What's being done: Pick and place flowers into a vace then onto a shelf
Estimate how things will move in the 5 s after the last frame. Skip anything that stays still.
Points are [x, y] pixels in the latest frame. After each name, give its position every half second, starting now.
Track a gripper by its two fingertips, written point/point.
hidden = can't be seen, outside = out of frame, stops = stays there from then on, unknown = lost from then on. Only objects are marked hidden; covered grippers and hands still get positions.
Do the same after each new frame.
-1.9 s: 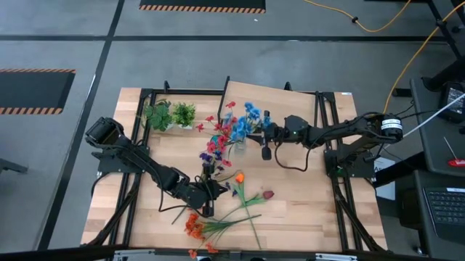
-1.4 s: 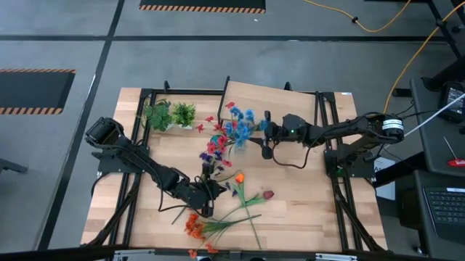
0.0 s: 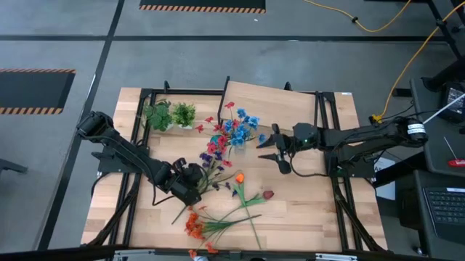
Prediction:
purple flower bunch: [208, 181] [208, 181] [208, 181] [208, 181] [207, 182] [205, 183] [211, 193] [226, 202] [241, 198] [252, 195] [259, 191]
robot's left gripper: [199, 181]/[199, 181] [196, 184]/[197, 185] [195, 187]/[198, 193] [194, 191]/[197, 196] [191, 192]/[191, 192] [185, 188]/[185, 188] [189, 194]/[190, 195] [208, 200]/[208, 200] [227, 190]/[227, 190] [244, 189]/[244, 189] [251, 185]/[251, 185]
robot's right gripper: [258, 158]/[257, 150] [259, 164]/[258, 155] [260, 168]/[258, 159] [260, 168]/[258, 159] [260, 168]/[258, 159] [260, 168]/[259, 160] [258, 169]/[256, 160] [258, 169]/[256, 160] [259, 176]/[257, 167] [264, 186]/[260, 176] [266, 189]/[262, 179]

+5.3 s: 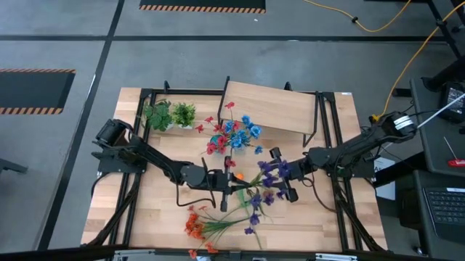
purple flower bunch: [262, 186] [264, 182] [267, 183] [269, 181] [270, 167] [274, 148] [279, 136] [278, 133] [275, 133] [269, 134] [264, 132]
robot's left gripper: [252, 186]/[252, 186] [253, 181]/[253, 181] [254, 177]/[254, 178] [249, 182]/[249, 188] [230, 191]/[230, 195] [225, 193]/[225, 193] [225, 191]/[225, 191] [226, 188]/[226, 188] stops
robot's right gripper: [261, 187]/[258, 177] [255, 192]/[251, 182] [252, 187]/[252, 184] [254, 187]/[254, 186] [254, 165]/[254, 165] [260, 150]/[260, 149] [262, 134]/[262, 134] [259, 135]/[259, 135] [258, 134]/[258, 134] [254, 136]/[254, 136] [252, 135]/[252, 135]

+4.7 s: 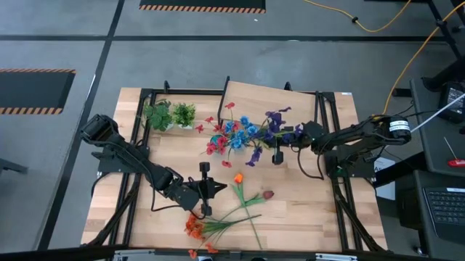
purple flower bunch: [269, 134] [260, 130] [256, 131] [256, 136] [258, 137] [262, 135] [264, 135] [262, 136] stops
robot's left gripper: [227, 185]/[227, 185] [228, 185]/[228, 185] [227, 185]/[227, 185] [227, 185]/[227, 185] [227, 186]/[227, 186] [227, 186]/[227, 186] [227, 186]/[227, 186] [220, 187]/[220, 188] [217, 190]/[217, 190] [217, 190]/[217, 190] [215, 194]/[215, 194]
robot's right gripper: [254, 136]/[254, 136] [248, 134]/[248, 134] [245, 137]/[245, 135] [243, 142]/[243, 134] [244, 144]/[244, 135] [250, 143]/[249, 134] [260, 145]/[259, 135] [264, 152]/[263, 143] [265, 175]/[264, 170] [260, 196]/[260, 196] [255, 215]/[255, 215]

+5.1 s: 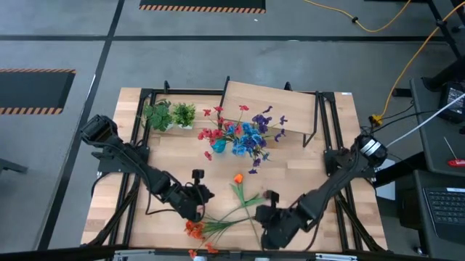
orange tulip: [243, 199] [243, 199] [243, 199] [243, 199] [243, 199] [243, 199] [238, 196] [234, 193] [230, 192] [222, 190] [220, 183]
robot's left gripper: [214, 195]/[214, 195] [214, 196]/[214, 196] [214, 197]/[214, 197] [214, 197]/[214, 197] [214, 197]/[214, 197] [214, 197]/[214, 197] [214, 197]/[214, 197] [211, 200]/[211, 201] [203, 203]/[203, 203] [200, 199]/[200, 199] [204, 191]/[204, 191]
robot's right gripper: [254, 221]/[254, 220] [253, 225]/[253, 225] [254, 227]/[256, 219] [253, 232]/[255, 223] [250, 234]/[253, 225] [250, 232]/[252, 224] [249, 225]/[249, 225] [256, 213]/[256, 213] [262, 206]/[262, 206] [256, 199]/[256, 199] [249, 192]/[249, 192]

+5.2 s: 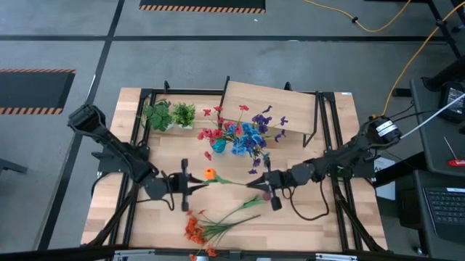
orange tulip: [221, 180] [217, 181] [216, 178] [217, 176] [216, 175] [206, 173] [191, 166] [180, 146] [182, 129] [190, 118] [196, 115]
robot's left gripper: [209, 183]/[209, 184] [220, 171]/[220, 181] [231, 171]/[231, 184] [236, 172]/[236, 182] [236, 176]/[236, 177] [223, 174]/[223, 174] [203, 167]/[203, 168] [188, 150]/[188, 150] [187, 132]/[187, 132] [200, 128]/[200, 128] [208, 127]/[208, 127]
robot's right gripper: [247, 186]/[247, 186] [241, 182]/[241, 182] [240, 178]/[240, 178] [240, 177]/[240, 177] [240, 177]/[240, 177] [242, 181]/[240, 177] [246, 191]/[244, 187] stops

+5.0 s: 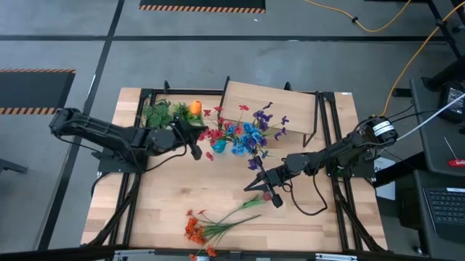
orange tulip: [196, 115] [205, 118] [210, 121] [209, 127] [207, 133] [203, 139] stops
robot's left gripper: [208, 127]/[208, 127] [215, 128]/[215, 128] [215, 129]/[216, 131] [214, 129]/[217, 135] [209, 132]/[212, 139] [195, 137]/[198, 145] [196, 154]/[197, 162] [199, 153]/[202, 160] [206, 147]/[209, 153] [208, 142]/[211, 147] [208, 139]/[212, 147]

